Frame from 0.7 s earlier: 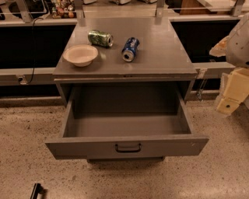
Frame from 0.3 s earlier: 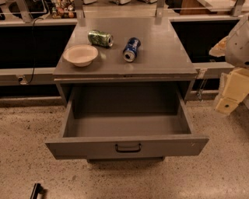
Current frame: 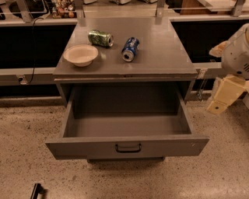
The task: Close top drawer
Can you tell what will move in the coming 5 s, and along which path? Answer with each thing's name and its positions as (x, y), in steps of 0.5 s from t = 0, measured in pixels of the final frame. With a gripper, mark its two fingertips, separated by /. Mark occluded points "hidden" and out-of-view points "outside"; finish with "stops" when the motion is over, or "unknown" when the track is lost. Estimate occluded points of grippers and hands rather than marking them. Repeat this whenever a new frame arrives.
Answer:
grey top drawer: (127, 123) (127, 123) (127, 123) (127, 123) (127, 123) (127, 123) (127, 123) (127, 123) (127, 120) (126, 113) (126, 109)
robot gripper with yellow fingers: (210, 53)/(211, 112) (201, 71)/(205, 128) (193, 90)/(197, 145) (185, 108)/(189, 160) (179, 123)/(182, 168) (174, 136)/(176, 166) (169, 150)/(170, 164) (163, 158)/(164, 162) (160, 153)/(160, 157) (157, 141)/(158, 144) (154, 131)/(155, 134)

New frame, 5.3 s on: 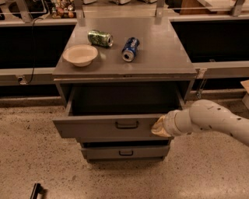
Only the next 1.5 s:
grey top drawer: (126, 108) (125, 103) (125, 99) (124, 96)
robot gripper with yellow fingers: (152, 129)/(152, 132) (150, 124)/(151, 127) (148, 118)/(149, 120) (147, 115)/(148, 118)

